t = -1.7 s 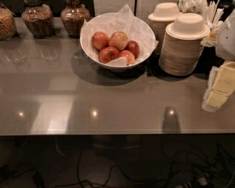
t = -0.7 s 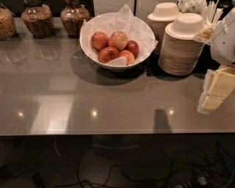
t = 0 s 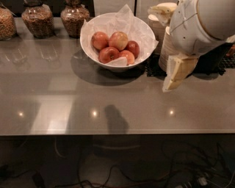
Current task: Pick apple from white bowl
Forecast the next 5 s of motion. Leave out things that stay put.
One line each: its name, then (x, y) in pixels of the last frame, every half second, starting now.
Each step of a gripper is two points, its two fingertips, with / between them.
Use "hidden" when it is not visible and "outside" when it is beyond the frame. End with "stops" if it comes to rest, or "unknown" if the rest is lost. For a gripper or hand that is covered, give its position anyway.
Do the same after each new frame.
robot gripper: (165, 91)/(148, 11) (142, 67)/(122, 3) (135, 58)/(112, 0) (135, 55)/(110, 0) (134, 51)/(106, 0) (133, 49)/(101, 0) (131, 49)/(96, 1) (130, 50)/(94, 6) (130, 51)/(97, 15) (132, 52)/(99, 20) (133, 54)/(102, 25)

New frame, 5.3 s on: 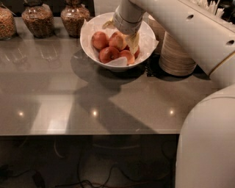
red-yellow apple: (118, 41) (118, 41) (117, 42) (116, 43) (115, 43) (119, 41) (123, 40) (126, 41) (128, 41) (126, 41) (116, 42)
robot gripper: (133, 54)/(102, 28) (133, 54)/(106, 31) (130, 51)/(109, 35) (126, 49)/(109, 35) (126, 49)/(109, 35) (129, 48)/(114, 32) (133, 47)/(120, 30) (136, 47)/(124, 29) (139, 48)/(127, 30) (136, 43)/(128, 29) (130, 31)/(127, 29)

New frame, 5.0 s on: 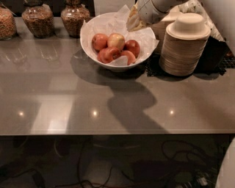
robot gripper: (130, 31)/(127, 29) (127, 29)/(124, 27) (123, 26)/(121, 24) (123, 33)/(117, 19) (130, 47)/(112, 0) (128, 47)/(106, 0) (127, 48)/(100, 0) (129, 50)/(93, 4) (130, 51)/(89, 14) (130, 51)/(92, 20) (130, 51)/(95, 26)

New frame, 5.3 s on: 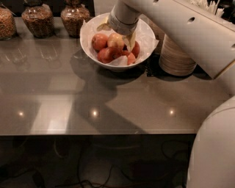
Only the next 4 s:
red-yellow apple: (116, 42) (116, 42) (116, 42) (116, 42) (115, 43) (115, 43) (118, 37) (124, 30) (133, 28)
robot gripper: (130, 51)/(97, 30) (128, 50)/(101, 33) (126, 50)/(103, 35) (125, 50)/(104, 36) (124, 50)/(105, 39) (124, 50)/(105, 40) (127, 46)/(109, 32) (132, 41)/(116, 23) (139, 40)/(127, 19)

